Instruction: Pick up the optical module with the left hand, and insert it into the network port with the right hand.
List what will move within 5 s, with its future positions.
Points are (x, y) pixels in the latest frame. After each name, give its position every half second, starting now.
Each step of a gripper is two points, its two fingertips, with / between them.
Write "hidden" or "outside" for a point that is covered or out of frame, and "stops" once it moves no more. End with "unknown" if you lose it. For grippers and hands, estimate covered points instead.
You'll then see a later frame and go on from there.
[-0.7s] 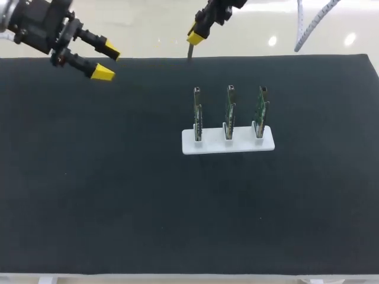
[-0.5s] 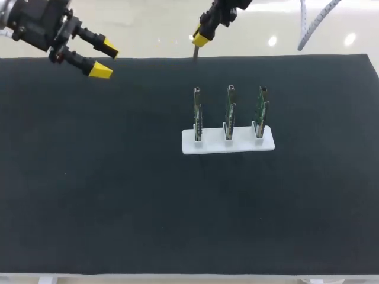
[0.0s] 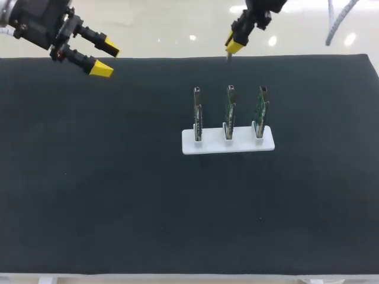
small metal optical module: (230, 57) (248, 69) (263, 79) stops
robot's right gripper: (231, 51)/(231, 47) (253, 64)/(252, 60) (264, 72)/(263, 69) (267, 74)/(266, 70) (267, 75)/(266, 71) (265, 74)/(264, 71) (264, 73)/(263, 69) (263, 72)/(262, 68) (264, 73)/(263, 69) stops

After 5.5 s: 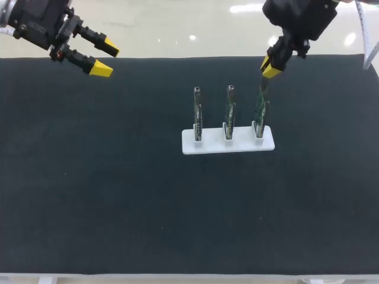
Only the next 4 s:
small metal optical module: (265, 82) (265, 83) (265, 84) (265, 83) (266, 83) (266, 82) (265, 83) (262, 89) (262, 91)
robot's right gripper: (267, 75)/(266, 71) (267, 75)/(266, 72) (267, 78)/(266, 74) (267, 79)/(265, 71) (270, 74)/(266, 62) (267, 71)/(267, 71) (265, 78)/(265, 78) (262, 84)/(262, 84) (262, 85)/(262, 85)

